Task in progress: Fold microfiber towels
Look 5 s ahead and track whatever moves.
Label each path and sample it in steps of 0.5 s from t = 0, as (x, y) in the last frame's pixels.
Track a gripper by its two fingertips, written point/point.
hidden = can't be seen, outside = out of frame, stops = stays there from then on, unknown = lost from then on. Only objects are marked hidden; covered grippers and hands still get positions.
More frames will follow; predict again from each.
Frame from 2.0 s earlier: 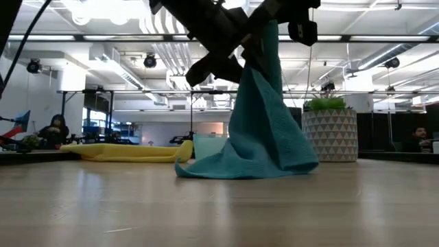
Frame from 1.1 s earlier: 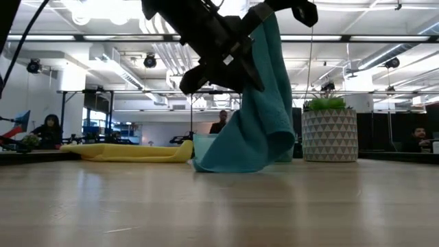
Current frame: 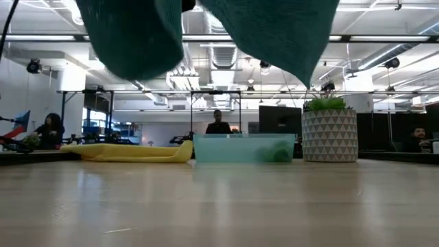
teal microfiber towel: (223, 7) (227, 93) (232, 164) (239, 173) (233, 169) (228, 165) (230, 167) (232, 167) (253, 165) (266, 162) (275, 161)
robot's left gripper: outside outside (207, 124)/(196, 100) (159, 101)/(159, 56) (181, 54)/(185, 2) (168, 104)/(199, 56) (177, 167)/(218, 120) (159, 146)/(205, 93) (173, 184)/(214, 139) (200, 164)/(235, 120) (218, 170)/(231, 153)
robot's right gripper: outside outside (351, 71)/(351, 71) (307, 99)/(307, 99) (288, 108)/(288, 108) (278, 111)/(278, 111) (276, 108)/(276, 108) stops

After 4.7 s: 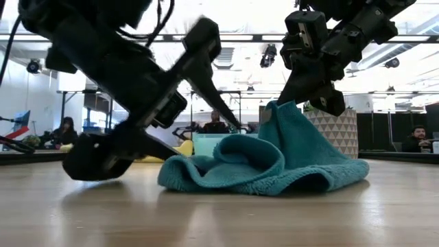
teal microfiber towel: (271, 161) (275, 156) (254, 134) (203, 130) (218, 95) (229, 56) (240, 17) (246, 86) (252, 155) (254, 182) (255, 180)
robot's left gripper: (206, 174)/(238, 135) (225, 154)/(226, 153) (223, 38)/(223, 38) (128, 70)/(128, 70) (157, 17)/(157, 17) outside outside (164, 59)/(164, 59) (164, 145)/(165, 141) (163, 137)/(172, 116) (149, 175)/(159, 155)
robot's right gripper: (278, 107)/(278, 107) (278, 107)/(278, 107) (292, 113)/(292, 113) (301, 76)/(301, 76) (289, 48)/(289, 48) (319, 5)/(319, 5) outside (374, 99)/(374, 100) (322, 134)/(322, 134) (309, 118)/(310, 119) (308, 117)/(309, 119)

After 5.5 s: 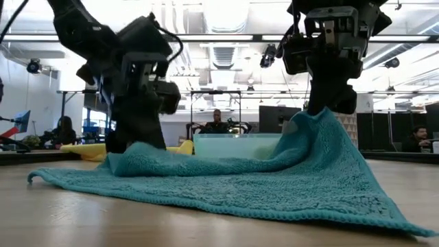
teal microfiber towel: (257, 178) (287, 157) (317, 135) (337, 120) (351, 108) (361, 98) (356, 90) (340, 82) (322, 76) (305, 71) (287, 70)
robot's left gripper: (162, 152)/(163, 152) (157, 87)/(157, 87) (179, 27)/(179, 27) (215, 11)/(215, 11) (300, 2)/outside (315, 12)/outside (314, 8)/outside (299, 2)/outside outside outside outside
robot's right gripper: (310, 115)/(310, 117) (319, 82)/(319, 82) (330, 60)/(330, 60) outside outside outside outside outside outside outside outside

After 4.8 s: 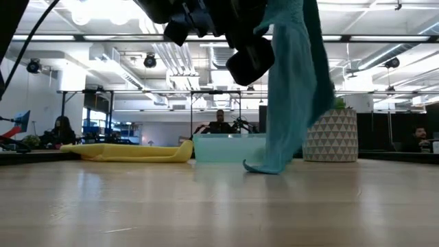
teal microfiber towel: (295, 67) (276, 73) (256, 79) (252, 105) (257, 145) (267, 165) (276, 180) (282, 180) (285, 180) stops
robot's left gripper: (290, 2)/outside (230, 17)/(230, 17) outside outside (146, 64)/(146, 64) (186, 123)/(186, 123) (190, 149)/(190, 149) (192, 148)/(193, 148) (194, 126)/(197, 117) (120, 82)/(105, 65) (153, 105)/(142, 102)
robot's right gripper: outside outside outside outside (379, 40)/(379, 40) (352, 106)/(352, 106) (336, 130)/(336, 130) (332, 140)/(334, 140) (325, 111)/(328, 115) (424, 67)/(414, 80) outside

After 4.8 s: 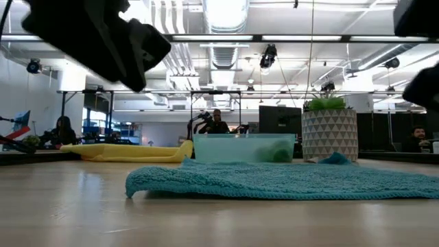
teal microfiber towel: (285, 180) (287, 180) (290, 179) (291, 179) (291, 179) (292, 179) (291, 178) (293, 174) (291, 160) (285, 139) (281, 145)
robot's left gripper: (146, 90)/(134, 85) (164, 99)/(160, 92) (186, 77)/(184, 67) (191, 72)/(190, 62) (189, 74)/(188, 63) (188, 124)/(173, 102) (185, 188)/(164, 189) (156, 193)/(151, 195) (164, 89)/(164, 89) (146, 93)/(146, 93) (164, 105)/(164, 105)
robot's right gripper: outside outside outside outside outside outside outside outside outside outside (412, 104)/(412, 104)

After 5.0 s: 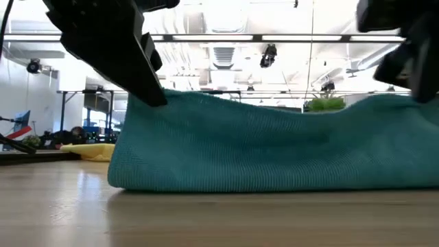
teal microfiber towel: (281, 145) (280, 150) (277, 157) (274, 163) (273, 167) (274, 168) (276, 168) (280, 168) (285, 169) stops
robot's left gripper: (164, 105)/(164, 105) (179, 112)/(179, 112) (185, 131)/(185, 131) (175, 145)/(175, 145) (176, 124)/(184, 123) (196, 131)/(204, 119) (187, 140)/(193, 126) (168, 152)/(158, 150) (171, 159)/(164, 160) (150, 178)/(140, 184) (150, 177)/(144, 181)
robot's right gripper: (412, 104)/(412, 104) (368, 124)/(368, 124) (365, 143)/(365, 143) (345, 142)/(345, 143) (352, 130)/(354, 133) (346, 134)/(343, 140) (387, 166)/(374, 173) (426, 148)/(389, 155) (431, 181)/(396, 180) outside/(410, 187) (432, 191)/(424, 190)

